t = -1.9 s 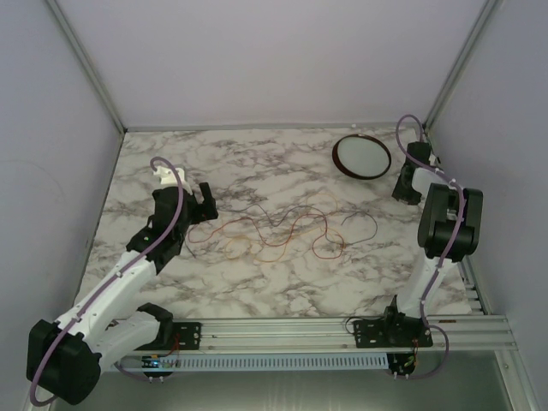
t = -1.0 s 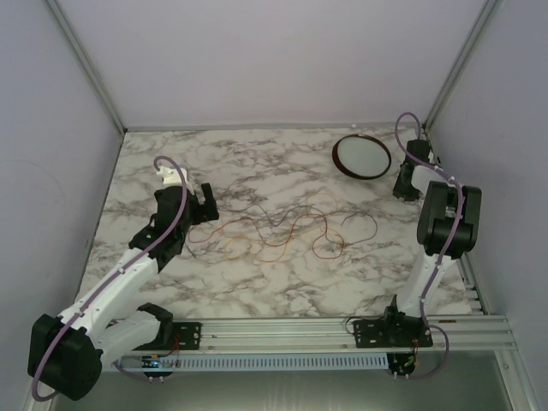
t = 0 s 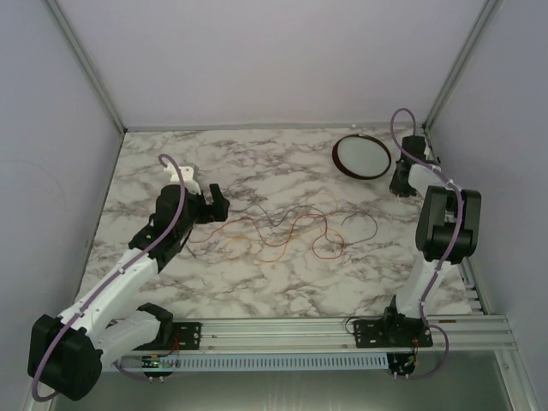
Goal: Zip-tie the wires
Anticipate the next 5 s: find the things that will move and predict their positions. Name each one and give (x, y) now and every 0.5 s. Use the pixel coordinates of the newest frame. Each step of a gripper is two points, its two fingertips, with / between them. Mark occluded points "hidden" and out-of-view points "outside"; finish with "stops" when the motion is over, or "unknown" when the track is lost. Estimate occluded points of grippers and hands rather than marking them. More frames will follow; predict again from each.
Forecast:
white zip tie: hidden (369, 204) (352, 199) (329, 193) (322, 193) (319, 196) (322, 195) (324, 195) (310, 203) hidden hidden
robot's left gripper: (199, 201)/(228, 201) (246, 197)/(270, 202) (295, 205)/(316, 215) (315, 204)/(329, 210) (321, 206)/(322, 207) (323, 203)/(324, 203) (327, 203)/(328, 204) (308, 205)/(318, 212) (285, 181)/(298, 183) (285, 190)/(300, 188) (292, 195)/(305, 192)
robot's right gripper: (398, 194)/(399, 194) (384, 180)/(385, 180) (340, 175)/(341, 175) (322, 181)/(322, 181) (314, 179)/(327, 180) (310, 184)/(329, 180) (310, 191)/(312, 190) (316, 186)/(316, 186) (307, 195)/(307, 195) (306, 198)/(306, 198) (303, 200)/(303, 200)

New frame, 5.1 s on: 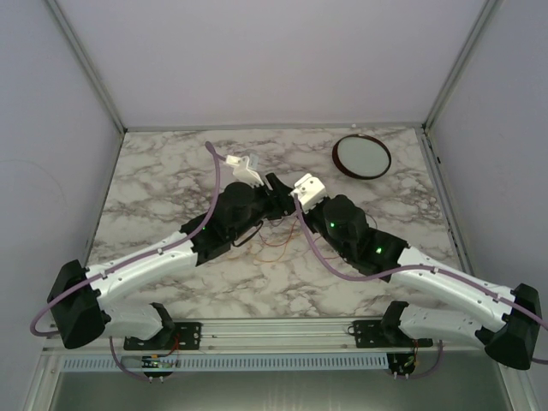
white zip tie: hidden hidden hidden (276, 196) (283, 210) (284, 213) (286, 215) stops
robot's left gripper: (293, 195)/(304, 193) (298, 193)/(300, 193) (297, 191)/(298, 190) (270, 179)/(271, 179) (284, 201)/(285, 202) (288, 208)/(288, 210) (288, 211)/(288, 213) (279, 198)/(284, 215) (269, 195)/(280, 207) (278, 197)/(287, 204) (283, 200)/(290, 205)
robot's right gripper: (303, 200)/(303, 200) (301, 202)/(301, 202) (295, 205)/(301, 201) (297, 211)/(321, 190) (281, 228)/(292, 205) (281, 229)/(284, 212) (283, 224)/(283, 222) (286, 218)/(286, 218) (287, 216)/(287, 216) (282, 219)/(282, 219) (286, 215)/(286, 214)

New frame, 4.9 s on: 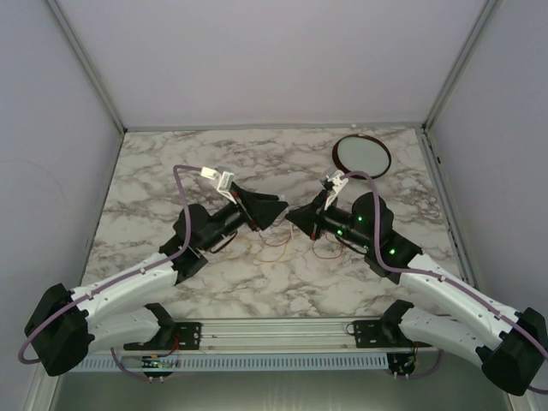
white zip tie: (289, 218) (289, 217) (281, 197) (273, 177) (274, 172) (276, 168) (275, 173) (274, 177) (274, 182) (273, 186) (273, 191)
robot's left gripper: (279, 197)/(287, 202) (289, 204)/(293, 206) (292, 205)/(292, 205) (272, 157)/(272, 157) (274, 126)/(274, 126) (274, 158)/(274, 158) (268, 187)/(268, 187) (276, 196)/(276, 196) (272, 210)/(272, 210) (269, 220)/(269, 220) (268, 221)/(268, 222)
robot's right gripper: (285, 215)/(286, 214) (287, 215)/(287, 214) (287, 214)/(289, 213) (297, 209)/(323, 192) (308, 221)/(335, 203) (307, 221)/(334, 202) (303, 232)/(328, 209) (296, 249)/(316, 221) (283, 268)/(295, 238) (277, 282)/(282, 252) (265, 273)/(268, 244)

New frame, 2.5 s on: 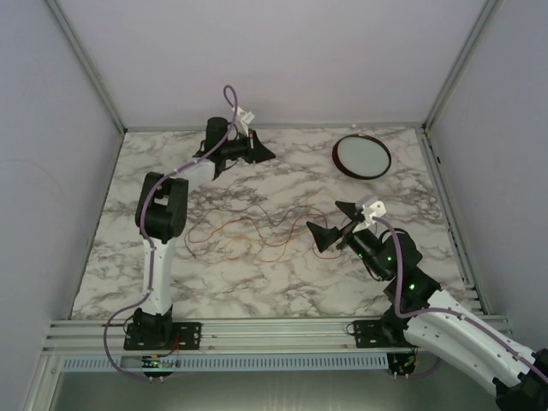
white zip tie: (276, 168) (275, 172) (274, 177) (274, 182) (273, 186) (273, 191) (272, 196) (271, 200) (271, 205) (270, 209) (269, 214)
robot's left gripper: (274, 155)/(274, 155) (268, 186)/(268, 186) (276, 195)/(276, 195) (272, 209)/(272, 210) (269, 219)/(269, 219) (268, 222)/(269, 222) (268, 220)/(268, 220) (268, 222)/(268, 222) (269, 224)/(269, 224) (270, 222)/(270, 222) (269, 229)/(269, 229)
robot's right gripper: (307, 221)/(334, 202) (304, 232)/(328, 209) (297, 248)/(317, 220) (283, 267)/(296, 237) (277, 281)/(283, 251) (266, 274)/(268, 245) (266, 250)/(272, 223) (269, 234)/(278, 208) (271, 242)/(278, 215) (269, 250)/(274, 225) (263, 249)/(266, 225)

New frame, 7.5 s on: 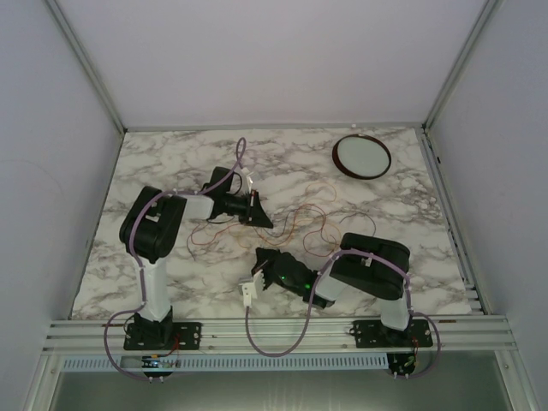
white zip tie: (266, 237) (267, 236) (268, 234) (269, 233) (270, 231) (271, 230) (272, 229) (272, 227) (273, 226) stops
robot's right gripper: (255, 250)/(255, 250) (254, 243)/(254, 243) (260, 239)/(260, 239) (267, 234)/(267, 234) (270, 221)/(270, 221) (270, 217)/(271, 217) (274, 216)/(274, 216) (277, 216)/(277, 216) (277, 217)/(277, 216) (279, 209)/(279, 208) (277, 209)/(277, 209)

